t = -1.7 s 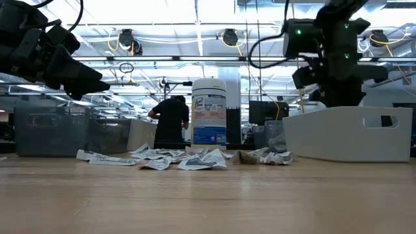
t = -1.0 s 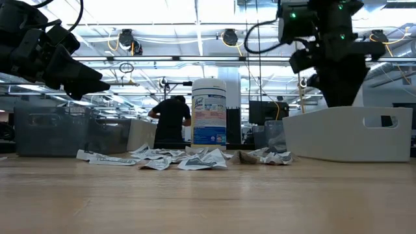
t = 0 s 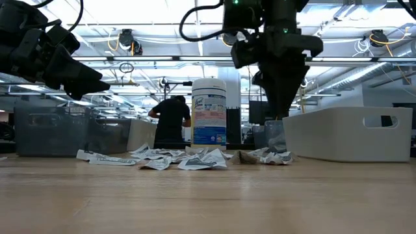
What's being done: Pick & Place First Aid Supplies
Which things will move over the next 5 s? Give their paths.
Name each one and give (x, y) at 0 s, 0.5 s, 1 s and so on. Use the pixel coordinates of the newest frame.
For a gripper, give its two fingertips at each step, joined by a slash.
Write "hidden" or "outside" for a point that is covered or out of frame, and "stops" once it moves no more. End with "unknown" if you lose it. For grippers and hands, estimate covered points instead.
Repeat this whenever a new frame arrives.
white bandage packet: (282, 157) (280, 158) (285, 144) (294, 120) (304, 97) hidden hidden hidden hidden hidden hidden
robot's right gripper: (286, 113)/(279, 115) (295, 149)/(287, 147) (292, 153)/(291, 153) (297, 108)/(297, 108) (310, 90)/(310, 90) (332, 99)/(332, 99) (342, 123)/(341, 123) (352, 120)/(340, 120) (329, 92)/(315, 94) (304, 94)/(291, 96) (272, 92)/(259, 94)

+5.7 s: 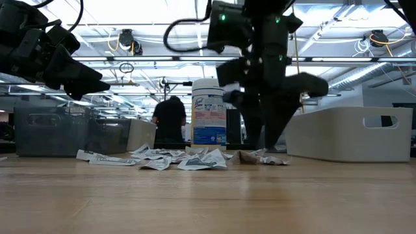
white bandage packet: (257, 154) (256, 142) (254, 130) (262, 106) (291, 96) hidden hidden hidden hidden hidden hidden
robot's right gripper: (276, 146)/(263, 144) (272, 151)/(269, 151) (273, 124)/(272, 124) (277, 95)/(277, 95) (304, 87)/(304, 87) (333, 90)/(333, 90) (344, 120)/(342, 120) (341, 109)/(331, 108) (333, 100)/(320, 99) (306, 88)/(295, 92) (283, 82)/(277, 88)

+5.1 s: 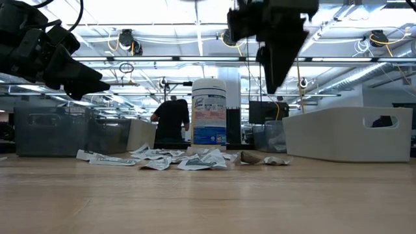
white bandage packet: (276, 161) (276, 161) (276, 161) (276, 157) (285, 106) (298, 87) (316, 95) hidden hidden hidden hidden
robot's right gripper: (281, 92)/(276, 97) (280, 141)/(273, 138) (284, 160)/(276, 155) (289, 158)/(289, 158) (295, 108)/(295, 108) (304, 88)/(304, 88) (319, 93)/(319, 93) (329, 100)/(329, 100) (324, 125)/(322, 125) (333, 126)/(321, 125) (327, 97)/(316, 99)

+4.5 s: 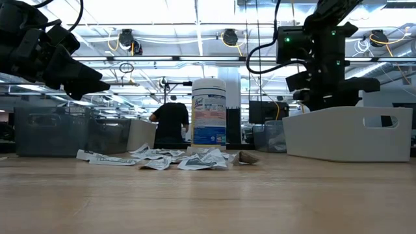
crumpled bandage packet: (245, 158) (245, 158) (245, 158) (245, 158) (245, 158) (253, 158) (260, 157) (268, 157) (282, 125) (294, 100) (302, 91)
robot's right gripper: (333, 126)/(321, 125) (327, 97)/(316, 99) (318, 90)/(306, 94) (288, 90)/(274, 95) (263, 90)/(251, 95) (264, 141)/(251, 141) (262, 158)/(250, 156) (265, 163)/(263, 163) (281, 136)/(281, 136) (294, 95)/(294, 95) (303, 93)/(303, 93)

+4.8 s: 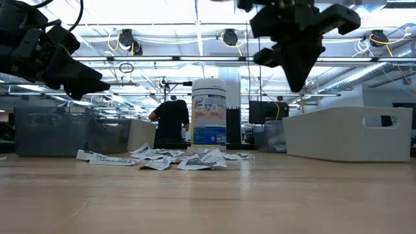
robot's right gripper: (297, 92)/(297, 92) (301, 89)/(301, 89) (318, 119)/(318, 119) (309, 110)/(303, 109) (275, 80)/(276, 77) (293, 61)/(299, 60) (303, 64)/(310, 65) (309, 78)/(315, 79) (316, 83)/(322, 83) stops

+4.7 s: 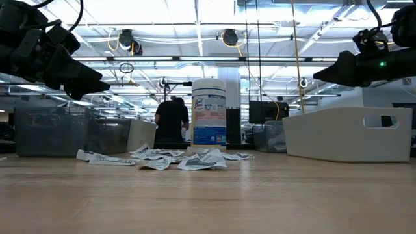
robot's left gripper: (110, 86)/(103, 77) (110, 87)/(103, 77) (110, 87)/(103, 75) (112, 90)/(111, 80) (128, 91)/(128, 84) (169, 90)/(168, 84) (198, 105)/(199, 102) (193, 136)/(194, 140) (196, 149)/(196, 156) (199, 150)/(199, 152) (190, 157)/(190, 157)

